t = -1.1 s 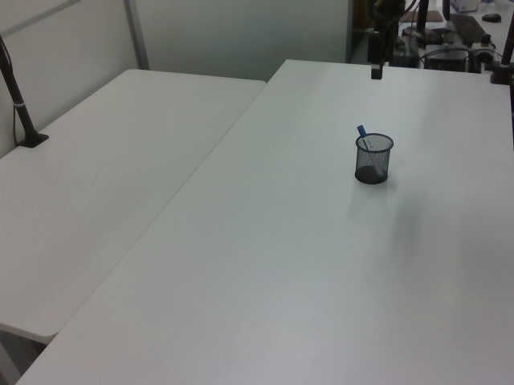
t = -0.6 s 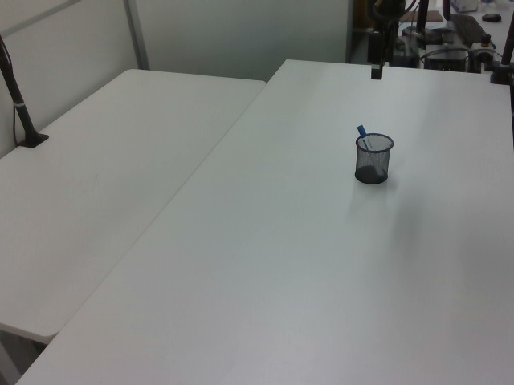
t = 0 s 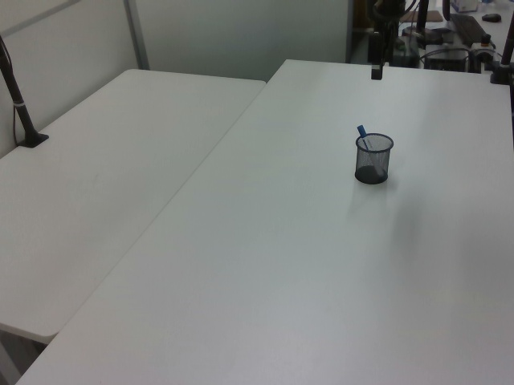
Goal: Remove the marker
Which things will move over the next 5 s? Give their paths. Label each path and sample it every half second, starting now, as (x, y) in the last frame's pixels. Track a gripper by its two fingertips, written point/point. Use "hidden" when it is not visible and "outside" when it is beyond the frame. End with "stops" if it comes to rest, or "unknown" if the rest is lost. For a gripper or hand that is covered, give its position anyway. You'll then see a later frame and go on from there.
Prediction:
blue and white marker: (370, 150) (370, 150) (370, 150) (370, 150) (370, 150) (370, 149) (369, 134) (379, 101) (376, 132) (371, 177) (356, 208)
gripper: (387, 62)/(377, 79) (386, 64)/(375, 79) (386, 83)/(378, 98) (375, 112)/(369, 125) (364, 126)/(360, 133) (361, 131)/(360, 134) (358, 118)/(356, 121) (370, 74)/(368, 77) (360, 115)/(359, 119) (354, 159)/(352, 164) (343, 179)/(339, 188)

